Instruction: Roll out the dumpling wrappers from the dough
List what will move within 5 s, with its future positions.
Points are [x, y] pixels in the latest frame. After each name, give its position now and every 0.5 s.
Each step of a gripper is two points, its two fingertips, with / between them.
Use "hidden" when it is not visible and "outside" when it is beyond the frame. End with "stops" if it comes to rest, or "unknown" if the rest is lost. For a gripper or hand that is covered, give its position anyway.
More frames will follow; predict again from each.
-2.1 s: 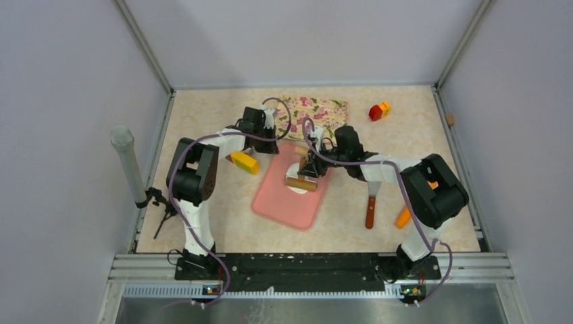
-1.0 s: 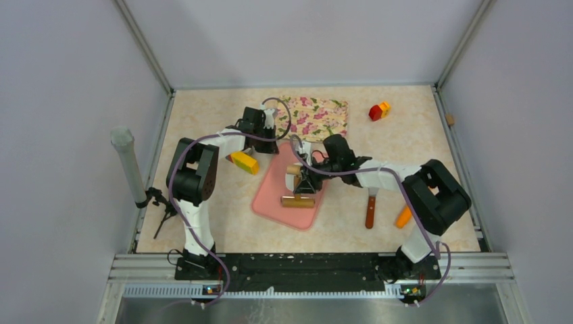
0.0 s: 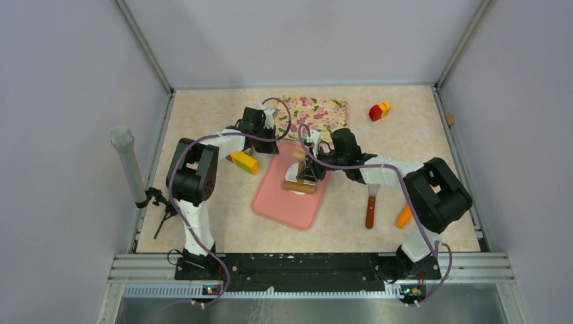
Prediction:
wooden dough roller: [300, 176] [299, 182] [299, 179] [298, 175] [297, 180] [299, 180] [303, 156] [298, 164] [294, 173] [295, 171] [297, 168]
robot's right gripper: [297, 177]/[299, 173] [296, 188]/[297, 183] [292, 161]/[295, 157] [294, 175]/[296, 171] [293, 182]/[294, 177] [299, 174]/[302, 170] [299, 151]/[303, 149] [295, 160]/[299, 156] [291, 168]/[294, 164] [290, 175]/[293, 171] [296, 163]/[298, 160]

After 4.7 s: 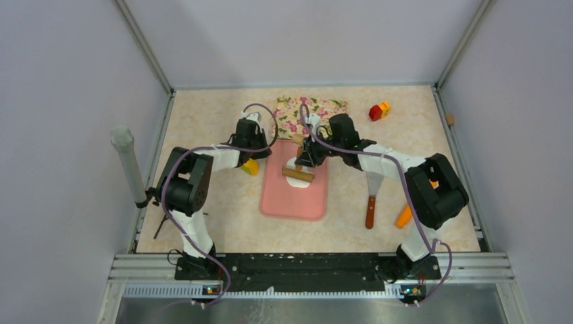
wooden dough roller: [298, 165] [296, 171] [301, 167] [304, 166] [301, 180] [301, 158] [295, 163] [295, 162] [297, 157] [299, 158] [299, 163]
robot's right gripper: [295, 162]/[297, 158] [293, 171]/[295, 167] [294, 180]/[296, 176] [300, 165]/[303, 161] [296, 183]/[298, 178] [297, 149]/[300, 145] [291, 165]/[293, 161] [288, 177]/[289, 172] [296, 166]/[298, 162] [295, 159]/[296, 154] [295, 166]/[296, 160]

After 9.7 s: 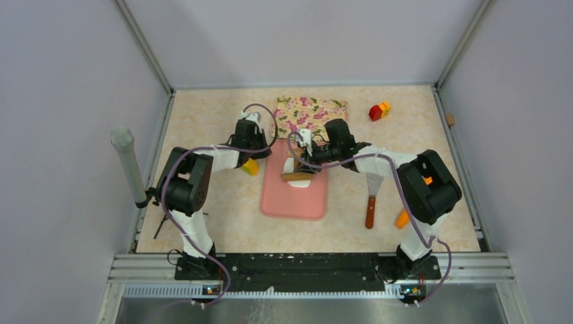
wooden dough roller: [297, 167] [297, 165] [297, 163] [297, 162] [296, 167] [297, 173] [304, 170] [310, 168] [303, 174] [304, 160] [304, 164]
robot's right gripper: [294, 171]/[295, 166] [295, 182]/[295, 177] [294, 159]/[295, 154] [293, 165]/[294, 160] [292, 169]/[294, 164] [293, 175]/[295, 171] [308, 163]/[312, 161] [308, 163]/[311, 162] [300, 169]/[303, 167] [300, 164]/[303, 162] [302, 159]/[305, 158]

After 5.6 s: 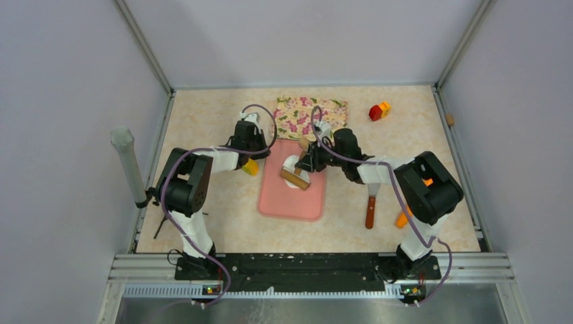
wooden dough roller: [298, 169] [299, 168] [301, 165] [300, 167] [300, 167] [297, 171] [298, 174] [299, 176] [301, 170] [300, 158] [296, 167]

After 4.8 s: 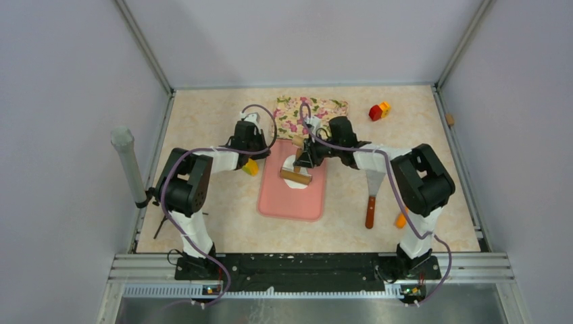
wooden dough roller: [297, 166] [294, 169] [293, 176] [310, 173] [340, 164] [346, 167] [341, 173] stops
robot's left gripper: [269, 152]/[269, 152] [269, 152]/[269, 152] [269, 152]/[269, 152] [269, 152]/[269, 152] [267, 153]/[267, 153] [262, 154]/[273, 151] [253, 146]/[274, 145] [250, 131]/[265, 133] [251, 144]/[261, 145] [247, 137]/[259, 138] [246, 147]/[252, 148]
robot's right gripper: [294, 165]/[296, 162] [292, 168]/[294, 165] [291, 174]/[293, 170] [302, 161]/[304, 159] [351, 148]/[355, 148] [349, 155]/[363, 155] [357, 151]/[377, 146] [360, 146]/[380, 136] stops

